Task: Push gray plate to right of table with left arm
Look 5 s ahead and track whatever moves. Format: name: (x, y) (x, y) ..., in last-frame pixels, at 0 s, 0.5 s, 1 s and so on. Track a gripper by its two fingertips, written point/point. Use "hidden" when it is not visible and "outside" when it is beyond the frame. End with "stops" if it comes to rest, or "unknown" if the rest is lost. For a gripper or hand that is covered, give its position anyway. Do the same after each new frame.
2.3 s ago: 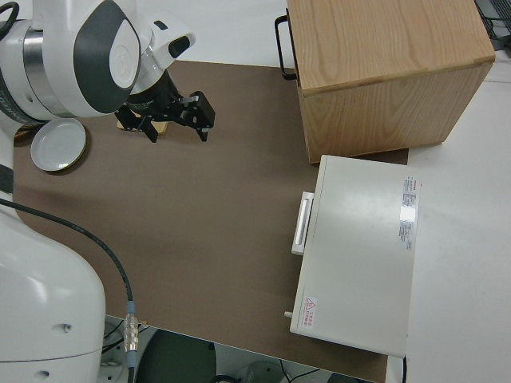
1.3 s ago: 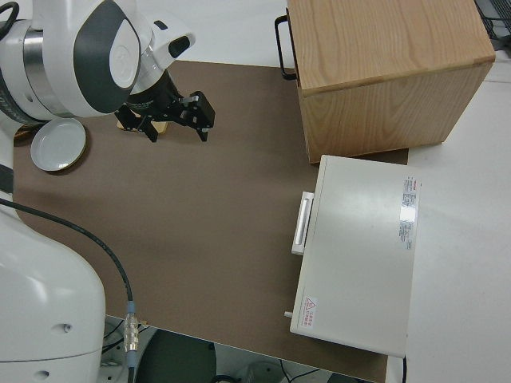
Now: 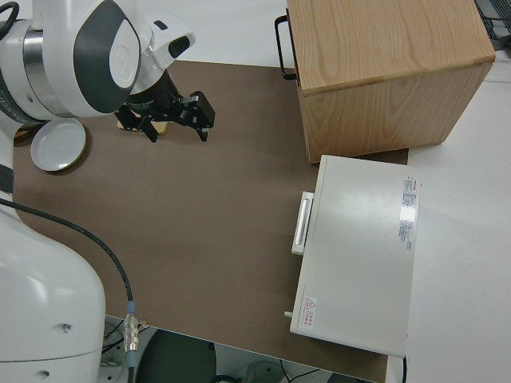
gray plate: (58, 144) (58, 144) (58, 144) (58, 144) (58, 144) (58, 145) (58, 145) (58, 145) (61, 147) (66, 150) (72, 154)
left gripper: outside outside outside outside outside (35, 159)/(8, 168) (38, 161)/(16, 169) (42, 163)/(25, 170) (46, 165)/(33, 170) (49, 166)/(41, 169) (52, 167)/(48, 168)

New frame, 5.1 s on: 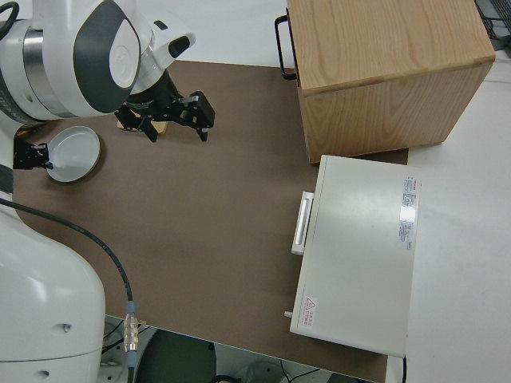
gray plate: (73, 154) (93, 163) (113, 171) (133, 179) (154, 186) (173, 193) (189, 201) (205, 209) stops
left gripper: (53, 168)/(50, 168) (72, 177)/(69, 178) (92, 187)/(88, 188) (112, 196)/(109, 197) (134, 204)/(131, 206) (154, 212)/(151, 214) (169, 220)/(166, 222) (185, 228)/(182, 230) (188, 222)/(172, 232) (190, 215)/(161, 233) (149, 193)/(114, 207)

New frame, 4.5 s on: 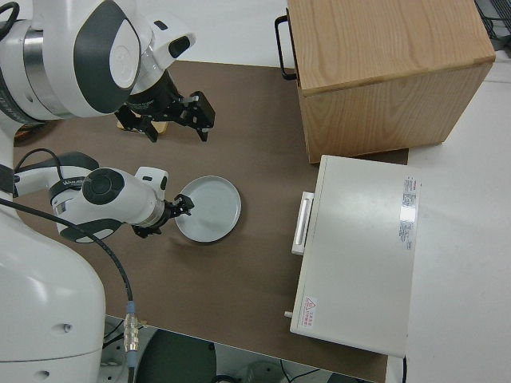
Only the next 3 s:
left gripper: (190, 215)/(161, 233) (146, 192)/(111, 205) (120, 178)/(81, 188) outside outside outside outside

